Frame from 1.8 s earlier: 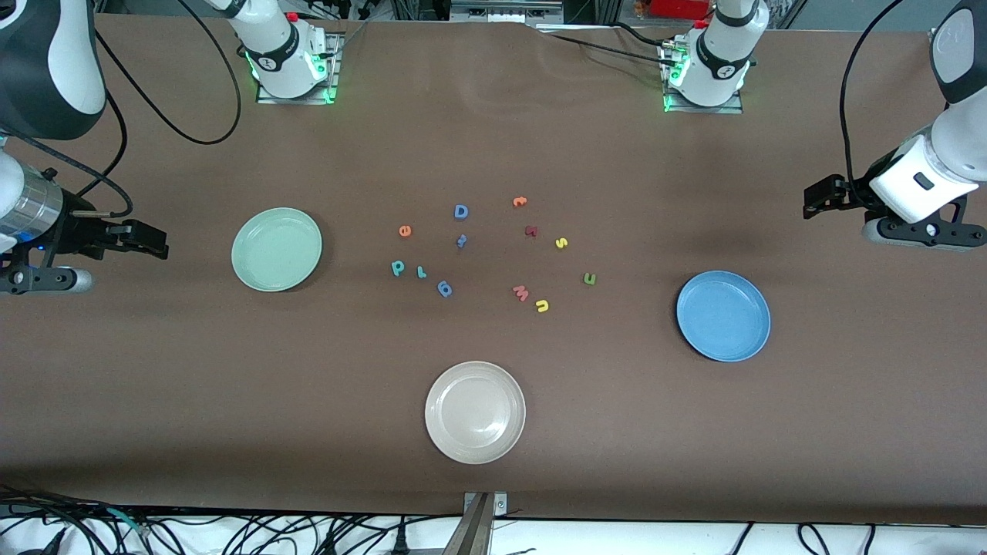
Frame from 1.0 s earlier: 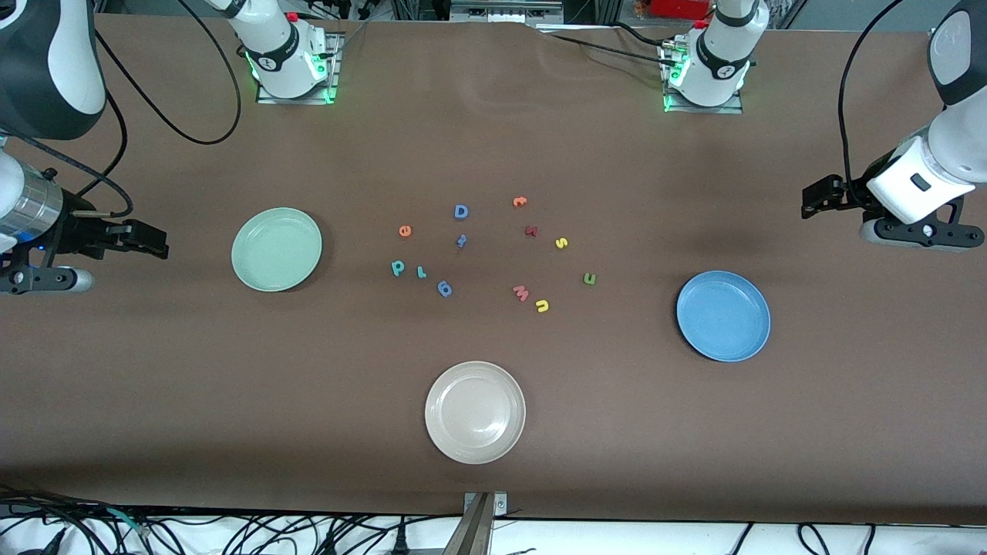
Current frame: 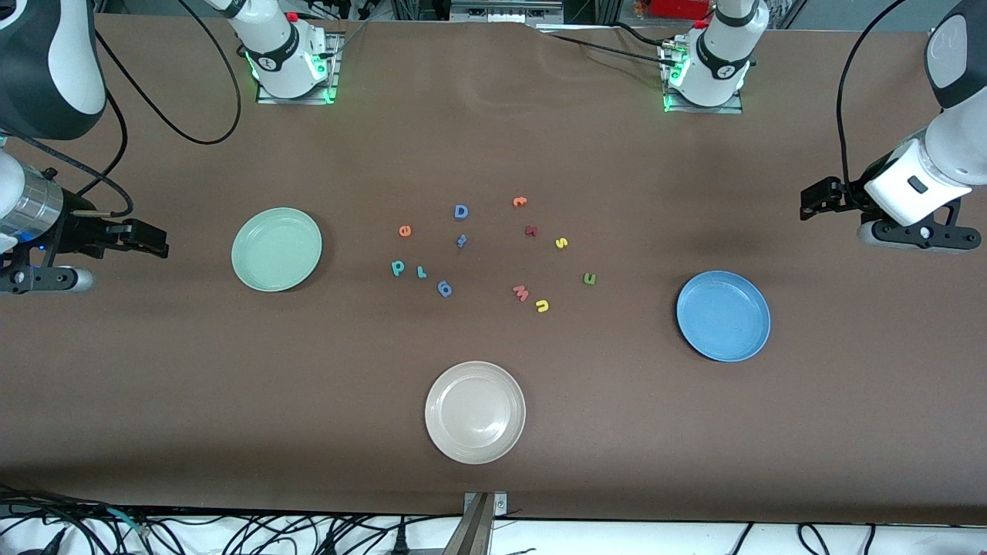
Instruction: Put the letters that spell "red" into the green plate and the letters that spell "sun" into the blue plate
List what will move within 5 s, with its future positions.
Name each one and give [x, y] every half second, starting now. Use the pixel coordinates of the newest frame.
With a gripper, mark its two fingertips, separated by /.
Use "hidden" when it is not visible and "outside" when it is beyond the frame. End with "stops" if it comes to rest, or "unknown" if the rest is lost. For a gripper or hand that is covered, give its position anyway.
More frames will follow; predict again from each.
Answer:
robot's left gripper: [800, 215]/[856, 220] [799, 216]/[855, 222] [799, 218]/[855, 223] [799, 219]/[855, 225] [799, 220]/[855, 225] [796, 221]/[852, 226] [790, 223]/[845, 230] [738, 262]/[786, 270] [673, 279]/[718, 288] [596, 289]/[639, 292] [588, 292]/[628, 295]
robot's right gripper: [106, 253]/[164, 253] [108, 250]/[166, 249] [177, 249]/[233, 252] [270, 249]/[321, 258] [340, 249]/[384, 259] [366, 239]/[405, 248] [383, 226]/[419, 237] [388, 225]/[416, 234] [392, 227]/[413, 234] stops

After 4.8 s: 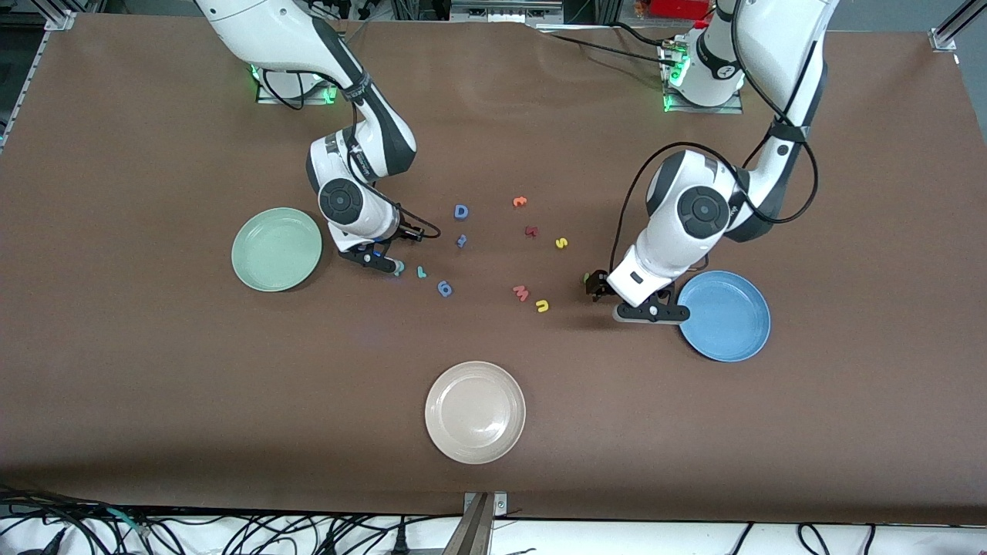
green letter n: [589, 279] hidden hidden hidden hidden hidden hidden hidden hidden hidden [691, 299]
robot's left gripper: [593, 297]/[635, 299] [574, 284]/[613, 288] [565, 271]/[603, 276] [571, 271]/[608, 277] [569, 276]/[606, 281] [571, 277]/[602, 282] [581, 282]/[593, 283] [595, 279]/[606, 280] [655, 268]/[667, 268] [714, 282]/[726, 282] [710, 295]/[725, 296]
robot's right gripper: [394, 229]/[413, 235] [400, 231]/[412, 235] [400, 230]/[411, 234] [361, 225]/[372, 229] [288, 229]/[300, 232] [265, 226]/[276, 229] [265, 223]/[276, 226] [265, 222]/[276, 225] [251, 221]/[285, 230] [246, 226]/[284, 235] [262, 239]/[302, 248]

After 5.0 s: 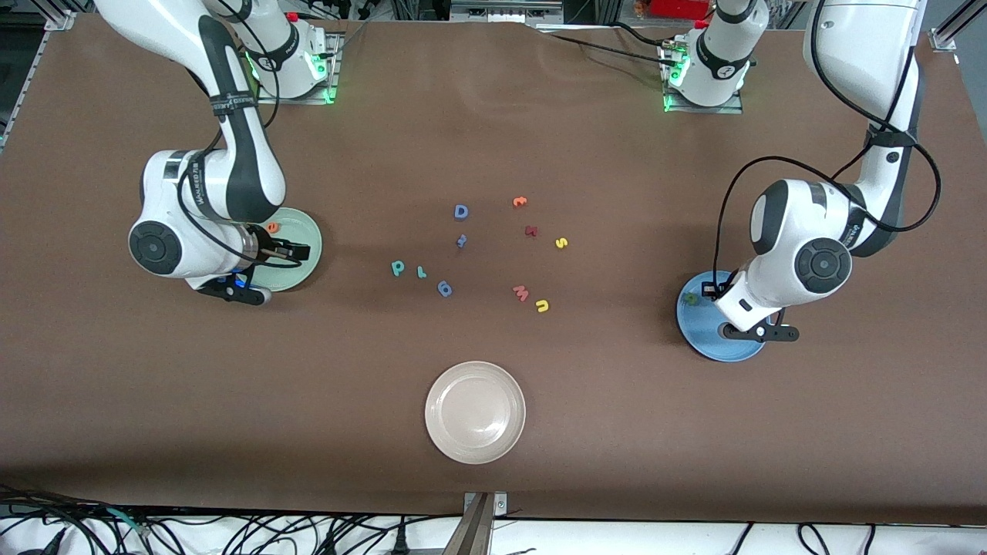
robot's left gripper: [711, 296]/[726, 296] [679, 293]/[713, 294] [601, 288]/[641, 278] [565, 266]/[599, 251] [562, 251]/[594, 234] [552, 248]/[585, 231] [551, 247]/[582, 232] [556, 240]/[566, 236] [553, 247]/[562, 242] [617, 266]/[628, 262] [699, 286]/[711, 282]
robot's right gripper: [262, 240]/[303, 249] [282, 252]/[325, 264] [294, 250]/[339, 262] [345, 265]/[386, 278] [372, 268]/[409, 279] [381, 267]/[417, 279] [379, 265]/[414, 277] [377, 259]/[408, 271] [385, 261]/[408, 270] [389, 264]/[400, 268] [375, 260]/[386, 265]

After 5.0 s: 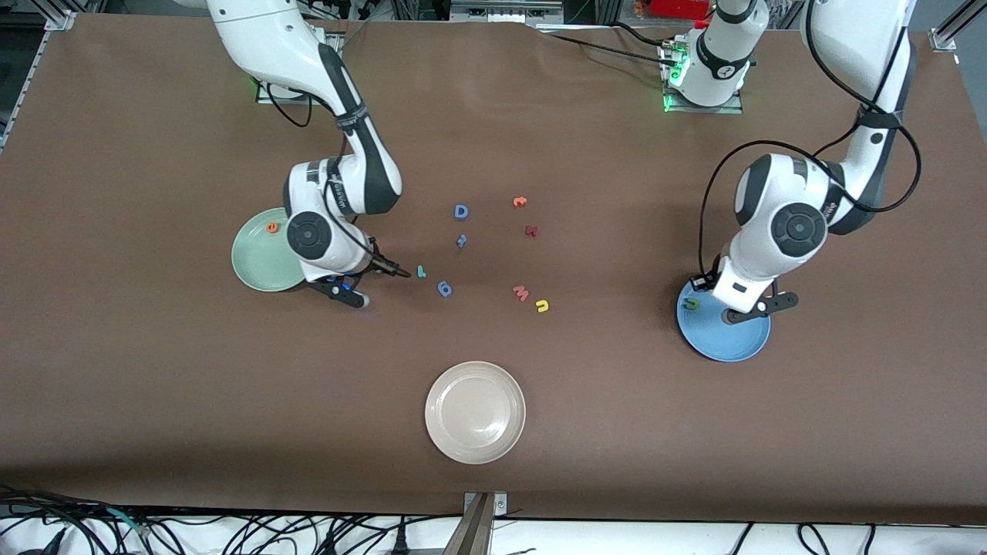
robot's left gripper: [701, 286]/[713, 282] [698, 302]/[726, 294] [650, 306]/[685, 285] [581, 301]/[615, 281] [543, 311]/[576, 290] [528, 305]/[560, 284] [530, 306]/[559, 287] [533, 305]/[557, 289] [533, 308]/[553, 296] [534, 308]/[552, 296] [537, 307]/[546, 301]
robot's right gripper: [374, 260]/[385, 265] [321, 247]/[333, 252] [276, 237]/[288, 241] [278, 233]/[290, 237] [288, 234]/[300, 237] [278, 231]/[311, 241] [259, 238]/[296, 249] [267, 244]/[307, 259] [329, 245]/[368, 264] [372, 260]/[409, 276] [390, 261]/[427, 275]

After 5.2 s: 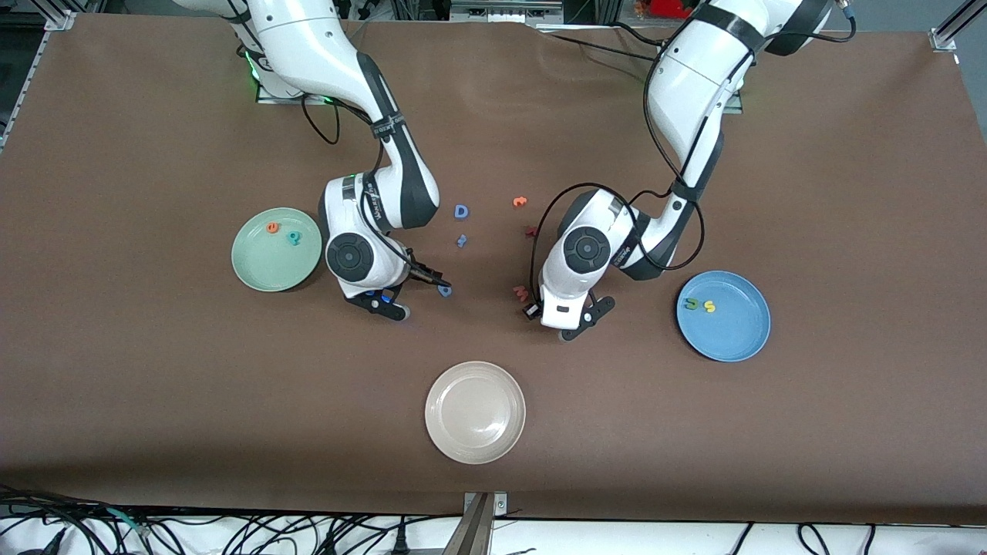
robot's left gripper: [537, 309]/[546, 303] [569, 312]/[579, 305] [662, 307]/[675, 303] [715, 304]/[728, 303] [719, 319]/[746, 317] [726, 301]/[772, 298] [780, 228]/[830, 231] [820, 188]/[876, 194] stops
robot's right gripper: [395, 260]/[431, 274] [408, 262]/[435, 272] [411, 264]/[432, 271] [414, 268]/[431, 274] [416, 268]/[430, 274] [420, 270]/[427, 272] [396, 273]/[403, 276] [315, 261]/[321, 263] [262, 253]/[268, 255] [256, 250]/[262, 251] [269, 253]/[275, 254]

